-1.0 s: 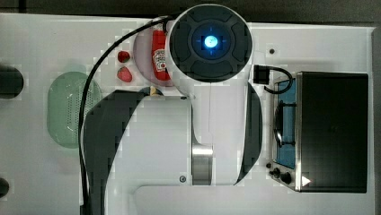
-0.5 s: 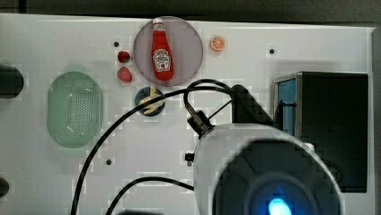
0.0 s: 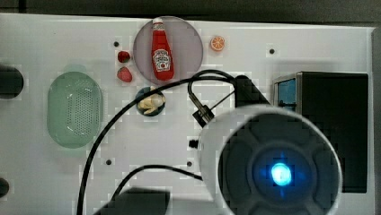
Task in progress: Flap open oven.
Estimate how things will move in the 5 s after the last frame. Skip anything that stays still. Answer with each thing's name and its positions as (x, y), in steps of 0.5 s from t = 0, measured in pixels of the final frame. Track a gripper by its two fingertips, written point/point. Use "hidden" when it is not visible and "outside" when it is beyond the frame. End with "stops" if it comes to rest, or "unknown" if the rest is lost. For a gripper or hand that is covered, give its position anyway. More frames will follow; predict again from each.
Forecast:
blue oven door with black handle: (286, 123) (286, 123) (286, 123) (286, 123) (286, 123) (286, 123) (285, 123) (274, 122) (259, 122) (254, 122) (252, 122)
gripper: (226, 147)/(214, 132) (243, 143)/(233, 133) (286, 133)/(274, 128) (305, 132)/(294, 130) (295, 132)/(286, 131) (297, 130)/(287, 129) (294, 127)/(285, 127) (277, 122)/(268, 123) (248, 120)/(240, 121) (230, 129)/(223, 129) (225, 122)/(218, 121)

